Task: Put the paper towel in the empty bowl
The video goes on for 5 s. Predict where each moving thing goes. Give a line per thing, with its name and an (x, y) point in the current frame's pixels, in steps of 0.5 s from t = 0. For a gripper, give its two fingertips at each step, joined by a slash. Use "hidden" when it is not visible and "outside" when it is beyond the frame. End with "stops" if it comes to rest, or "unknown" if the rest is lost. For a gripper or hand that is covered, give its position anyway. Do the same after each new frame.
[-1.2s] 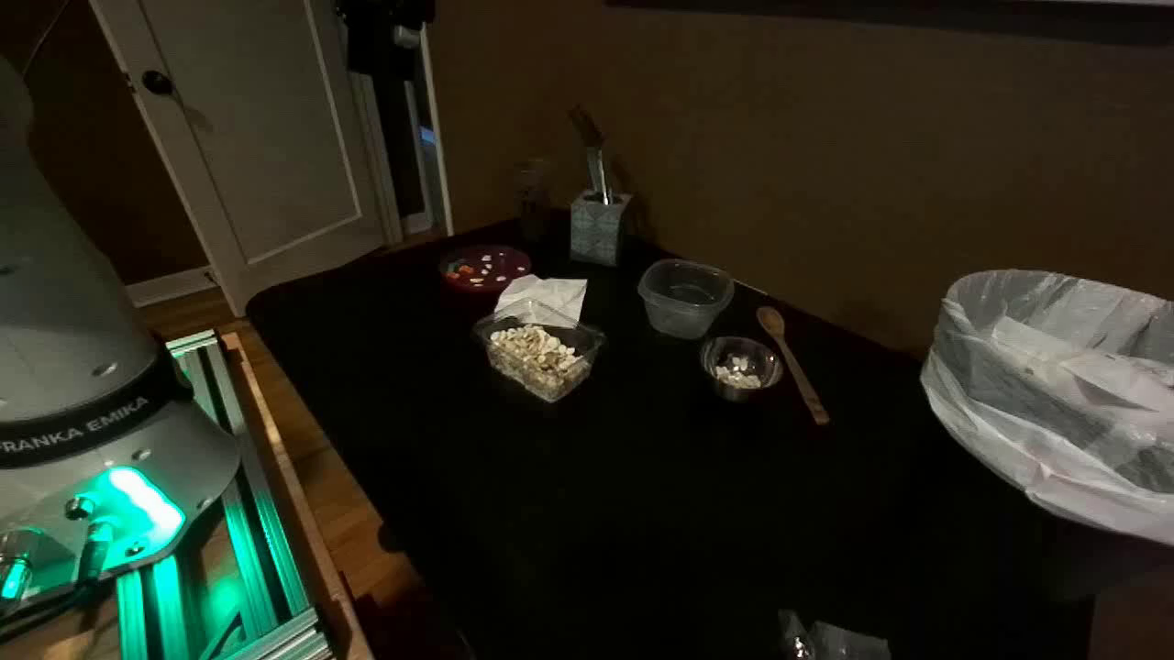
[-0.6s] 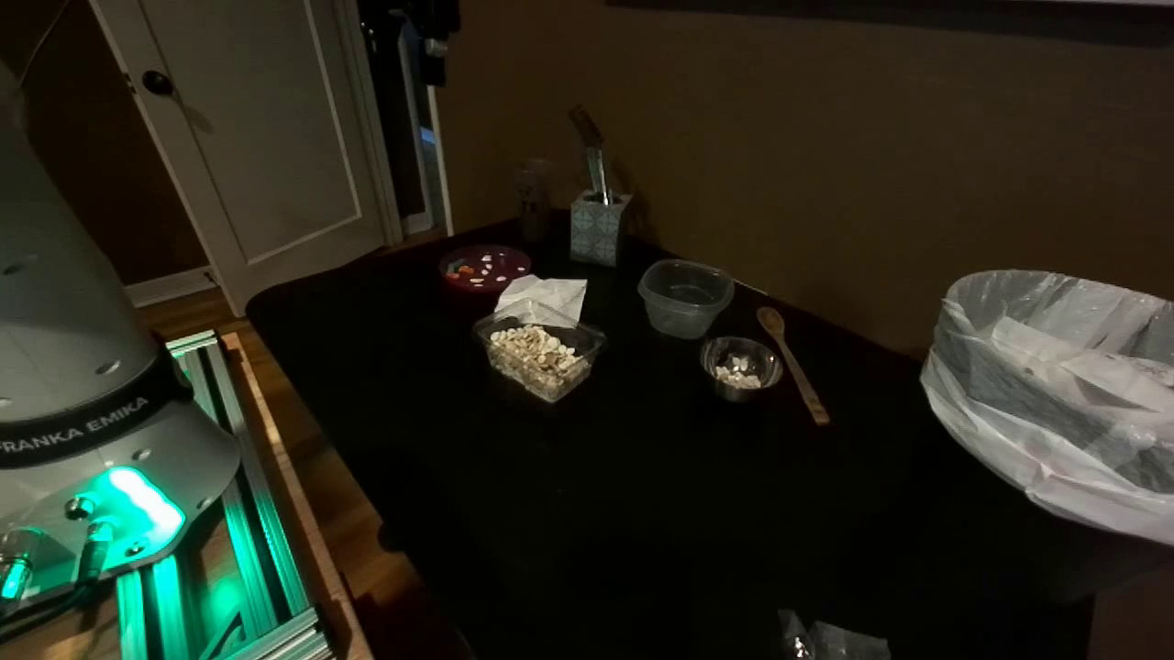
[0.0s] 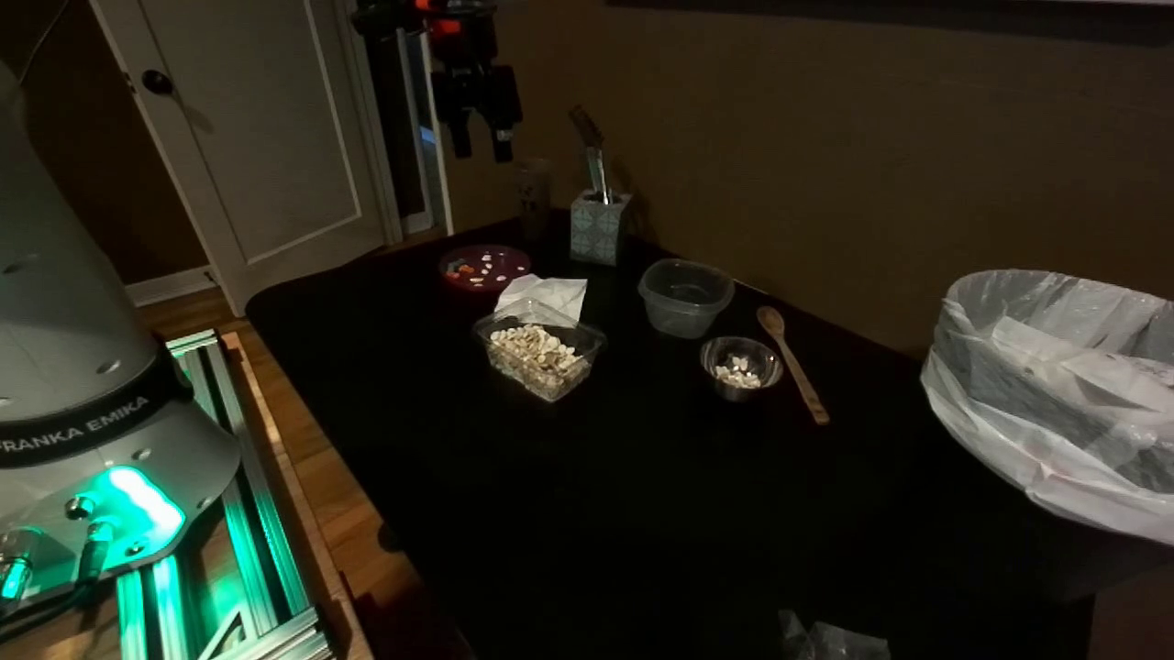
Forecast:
gripper: (506, 161)/(468, 157) (512, 162)/(474, 158) (543, 185)/(511, 181) (547, 248)/(517, 241) (553, 247)/(525, 237) (558, 281)/(533, 266) (556, 287)/(532, 271) (561, 289)/(537, 272) (571, 297)/(547, 278) (564, 310)/(541, 293) (559, 302)/(550, 295)

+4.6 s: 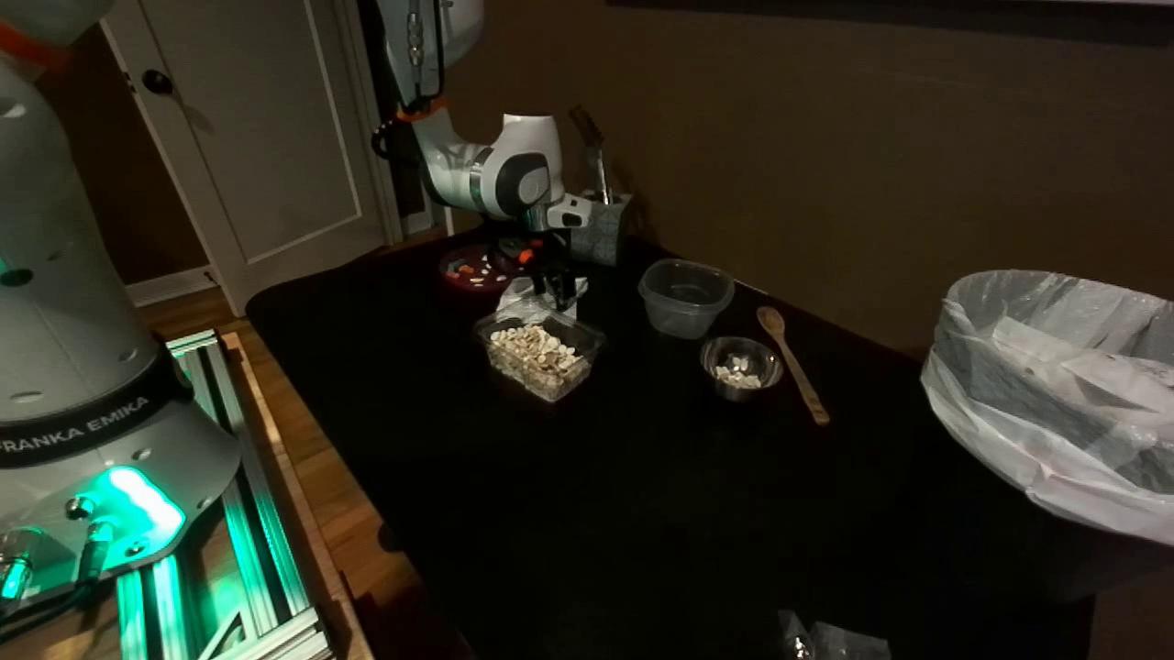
white paper towel: (545, 302) (552, 296) (561, 282) (572, 259) (596, 239) (647, 221) (697, 203) (727, 210) (735, 225) (714, 234) (701, 265)
gripper: (563, 309)/(542, 294) (559, 300)/(553, 295) (565, 288)/(564, 287) (581, 251)/(580, 251) (594, 232)/(594, 231) (688, 206)/(687, 205) (704, 204)/(704, 202) (740, 207)/(740, 206) (744, 226)/(744, 224) (714, 228)/(714, 226) (715, 263)/(715, 261)

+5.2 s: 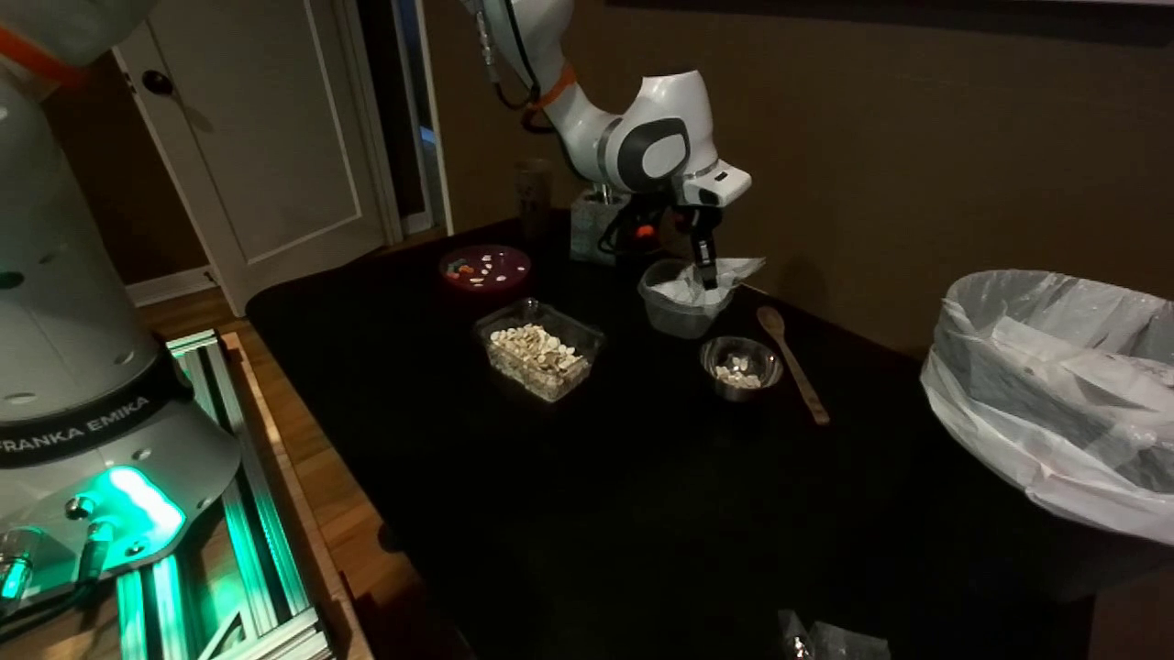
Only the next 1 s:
white paper towel: (703, 284) (678, 299) (673, 304)
gripper: (712, 284)/(712, 283) (685, 307)/(685, 306) (682, 316)/(680, 311)

